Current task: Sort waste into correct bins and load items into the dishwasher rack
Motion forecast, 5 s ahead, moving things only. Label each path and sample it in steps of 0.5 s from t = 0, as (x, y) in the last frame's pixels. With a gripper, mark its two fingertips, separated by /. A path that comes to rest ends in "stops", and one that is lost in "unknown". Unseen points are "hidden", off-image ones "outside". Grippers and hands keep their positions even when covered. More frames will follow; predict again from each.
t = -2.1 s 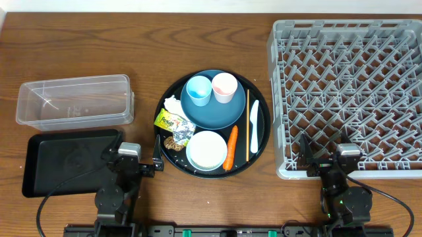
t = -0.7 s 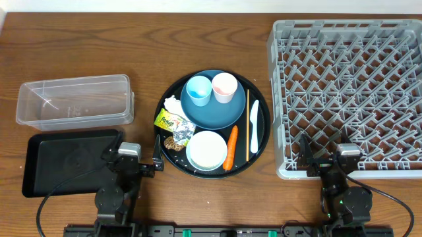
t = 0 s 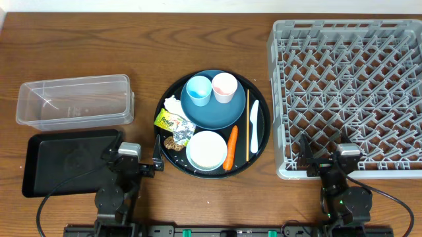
robot's left gripper: (125, 132)/(160, 138) (125, 132)/(160, 138) (125, 132)/(160, 138) (125, 132)/(160, 138) (129, 131)/(161, 135) (117, 105)/(155, 110) (138, 121)/(170, 113) (159, 130)/(176, 125) (168, 134)/(185, 132) (167, 133)/(184, 130) (170, 135)/(187, 133)

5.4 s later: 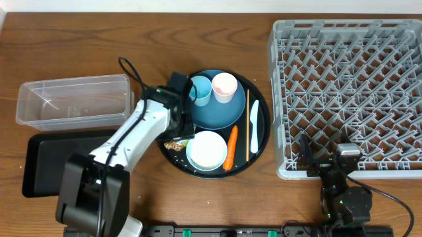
robot's left gripper: (173, 139)/(190, 136) (174, 141)/(189, 139) (181, 140)/(183, 140) (176, 141)/(187, 140) (175, 143)/(186, 141) (176, 141)/(187, 139) (176, 141)/(187, 140) (179, 140)/(185, 139) (181, 141)/(182, 141) (171, 130)/(171, 130) (159, 125)/(160, 124)

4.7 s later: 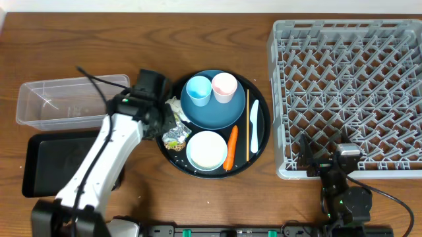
yellow foil wrapper: (173, 130) (173, 130) (174, 130) (175, 131) (176, 133) (173, 124) (144, 104) (80, 89) (78, 95) (91, 107) (91, 107)
robot's left gripper: (164, 125)/(165, 124) (157, 134)/(166, 131) (158, 145)/(178, 138) (161, 151)/(178, 142) (170, 145)/(170, 145) (169, 134)/(169, 134) (136, 108)/(136, 107) (75, 99)/(75, 98) (76, 104)/(76, 103) (69, 106)/(76, 85) (124, 94)/(140, 83)

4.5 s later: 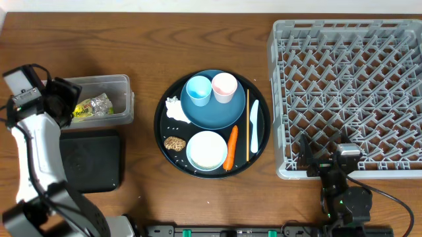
crumpled white tissue: (176, 109) (176, 109) (176, 109) (176, 109) (176, 109) (176, 109) (176, 109) (176, 109) (176, 106) (152, 92) (122, 90)
robot's left gripper: (69, 106)/(76, 85) (124, 94)/(140, 83) (153, 109)/(180, 104) (158, 112)/(175, 110) (163, 113)/(179, 112) (166, 117)/(181, 116) (166, 113)/(181, 112) (170, 113)/(179, 112) (174, 112)/(175, 112) (151, 94)/(152, 94) (101, 100)/(101, 100)

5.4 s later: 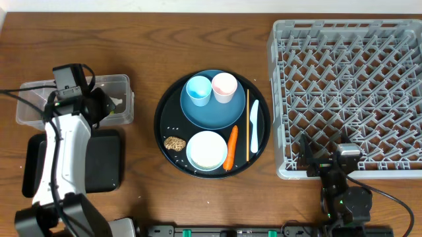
crumpled white tissue: (109, 101) (112, 96) (112, 103) (113, 113) (113, 113) hidden (113, 113) stops
robot's left gripper: (101, 107)/(102, 106) (105, 103)/(106, 102) (103, 103)/(106, 101) (98, 101)/(107, 95) (127, 100)/(136, 95) (167, 137)/(177, 136) (201, 151)/(212, 152) (227, 149)/(237, 151) (224, 154)/(234, 155) (222, 155)/(232, 157) (225, 155)/(230, 156)

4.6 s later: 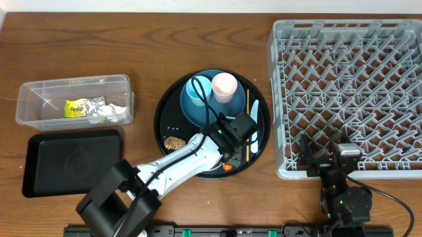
pale blue bowl of rice: (206, 151) (206, 151) (206, 151) (205, 151) (203, 151) (199, 150) (196, 149) stops
pale plastic knife: (254, 126) (254, 127) (254, 127) (254, 127) (254, 129) (254, 133) (253, 135) stops
wooden chopstick: (248, 125) (248, 125) (248, 126) (248, 126) (248, 127) (247, 131) stops
brown mushroom: (175, 144) (175, 143) (175, 143) (175, 143) (174, 142) (172, 139) (171, 138) stops
robot's left gripper: (223, 155)/(233, 156) (225, 155)/(230, 156) (225, 155)/(230, 156) (225, 156)/(229, 156) (225, 157)/(226, 157) (220, 155)/(220, 155) (217, 152)/(218, 153) stops

